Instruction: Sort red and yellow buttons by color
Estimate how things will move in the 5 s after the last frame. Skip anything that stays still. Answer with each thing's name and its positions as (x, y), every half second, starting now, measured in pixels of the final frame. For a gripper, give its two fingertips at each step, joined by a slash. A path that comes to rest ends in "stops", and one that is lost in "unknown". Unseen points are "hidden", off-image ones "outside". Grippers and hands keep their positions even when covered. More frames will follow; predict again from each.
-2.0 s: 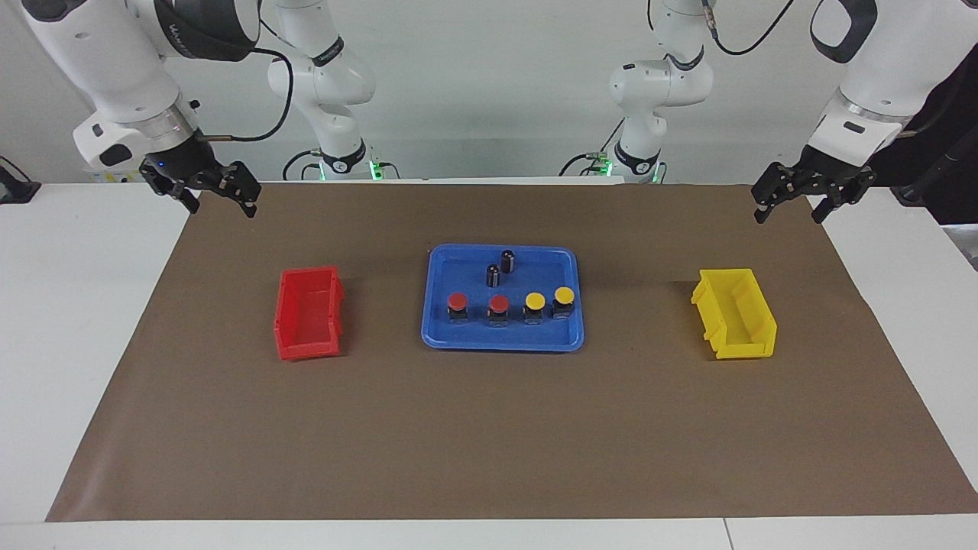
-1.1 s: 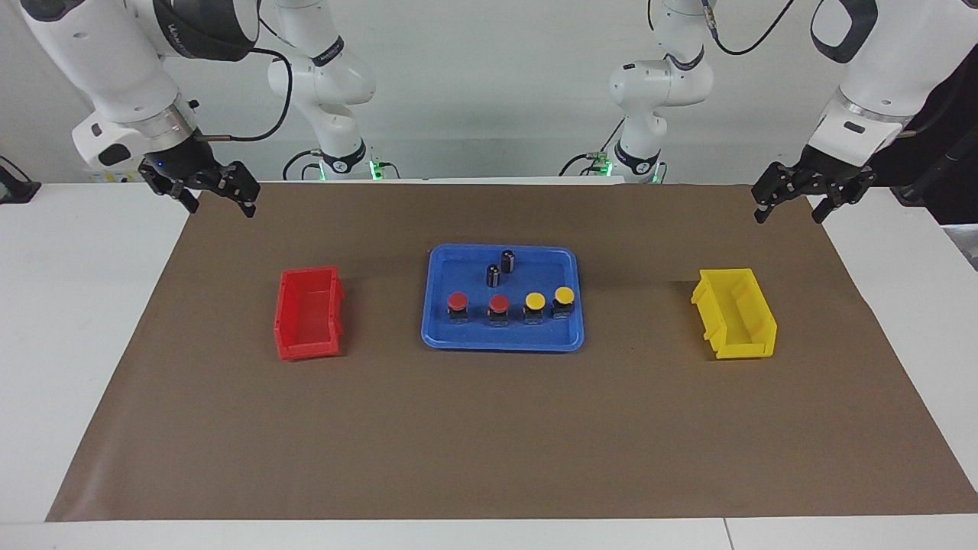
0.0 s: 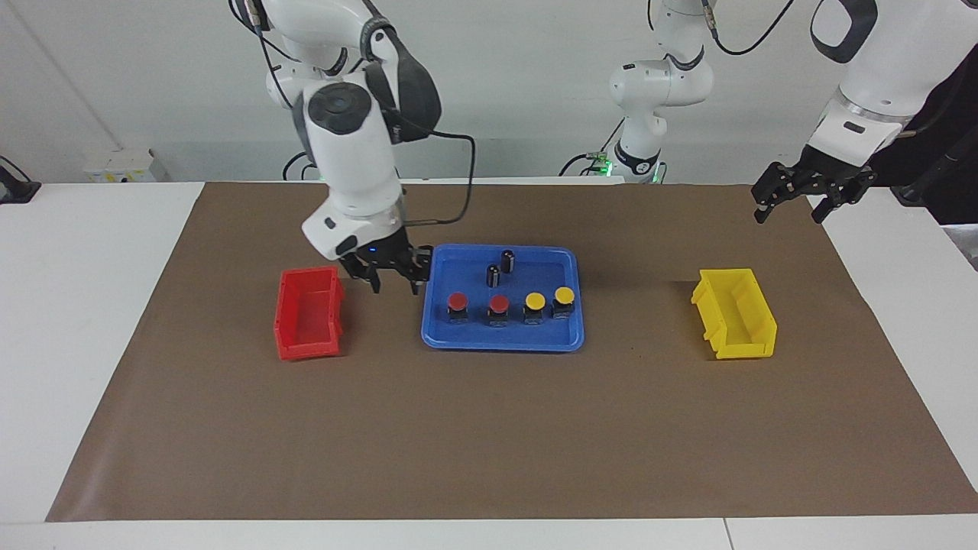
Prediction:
red push button: (457, 307) (457, 307) (457, 307) (452, 306) (439, 302) (327, 291) (290, 295) (304, 302) stops
yellow push button: (562, 302) (562, 302) (562, 302) (562, 302) (562, 302) (562, 302) (562, 302) (562, 302) (562, 302) (562, 302) (612, 297)
robot's left gripper: (764, 218)/(817, 218) (764, 218)/(817, 218) (764, 218)/(817, 218) (762, 219)/(815, 217) (761, 220)/(813, 217) (650, 266)/(690, 265) (571, 300)/(603, 297) (558, 297)/(590, 296) (553, 297)/(583, 296) (552, 299)/(569, 298) (583, 284)/(602, 282)
robot's right gripper: (378, 289)/(414, 291) (435, 312)/(466, 313) (443, 311)/(473, 311) (443, 306)/(471, 306) (440, 298)/(459, 298) (292, 274)/(314, 273) (280, 294)/(300, 292) (297, 301)/(316, 299) (295, 300)/(320, 298) (268, 284)/(309, 280) (266, 258)/(318, 253)

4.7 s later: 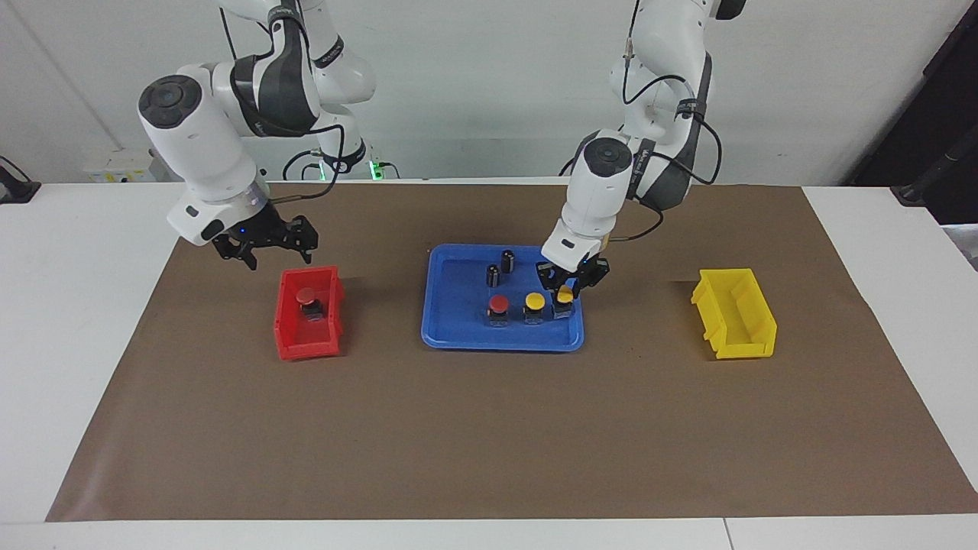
red push button: (498, 310) (498, 310) (498, 310) (498, 310) (497, 310) (480, 307) (388, 309) (289, 310) (301, 319) (308, 323) (309, 324)
yellow push button: (562, 302) (657, 291) (726, 286) (741, 289) (733, 295) stops
robot's left gripper: (554, 299)/(572, 297) (647, 283)/(667, 282) (739, 279)/(760, 280) (741, 281)/(760, 282) (731, 290)/(749, 291) (725, 296)/(744, 296) (731, 292)/(761, 294) (654, 280)/(699, 278) (524, 295)/(565, 290) (516, 310)/(549, 306) (519, 306)/(545, 303)
robot's right gripper: (256, 267)/(306, 261) (333, 265)/(385, 263) (448, 288)/(494, 286) (476, 304)/(514, 302) (481, 309)/(511, 307) (471, 306)/(490, 305) (318, 284)/(340, 283) (274, 307)/(296, 306) (290, 317)/(310, 315) (294, 320)/(313, 318) (290, 321)/(317, 318)

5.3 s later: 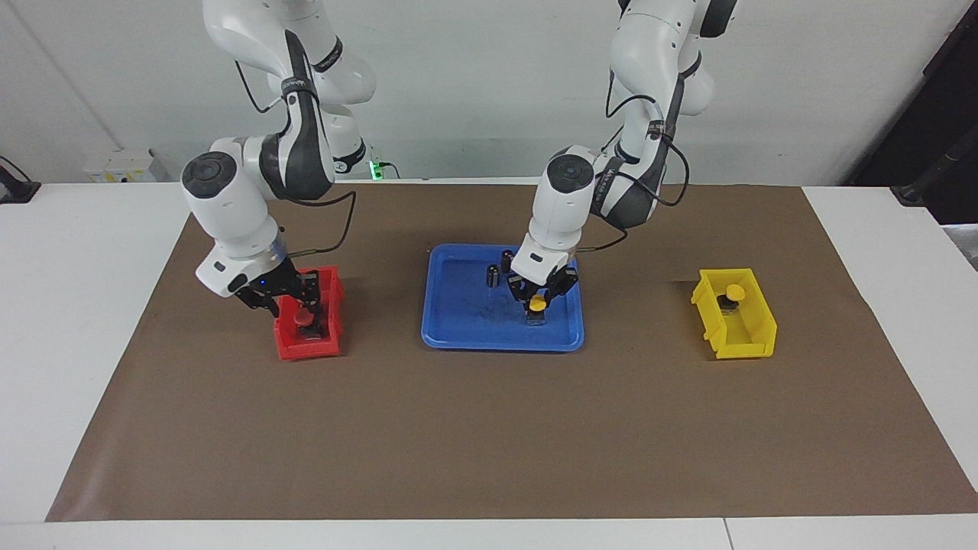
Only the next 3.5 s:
yellow push button: (536, 310) (583, 306) (713, 314) (765, 319) (752, 325) (743, 330) stops
robot's left gripper: (526, 308)/(544, 306) (564, 304)/(583, 301) (709, 308)/(730, 307) (760, 312)/(780, 312) (750, 319)/(769, 318) (739, 325)/(756, 324) (736, 325)/(754, 323) (748, 326)/(785, 322)
robot's right gripper: (278, 314)/(310, 310) (228, 249)/(283, 244) (189, 208)/(249, 205) stops

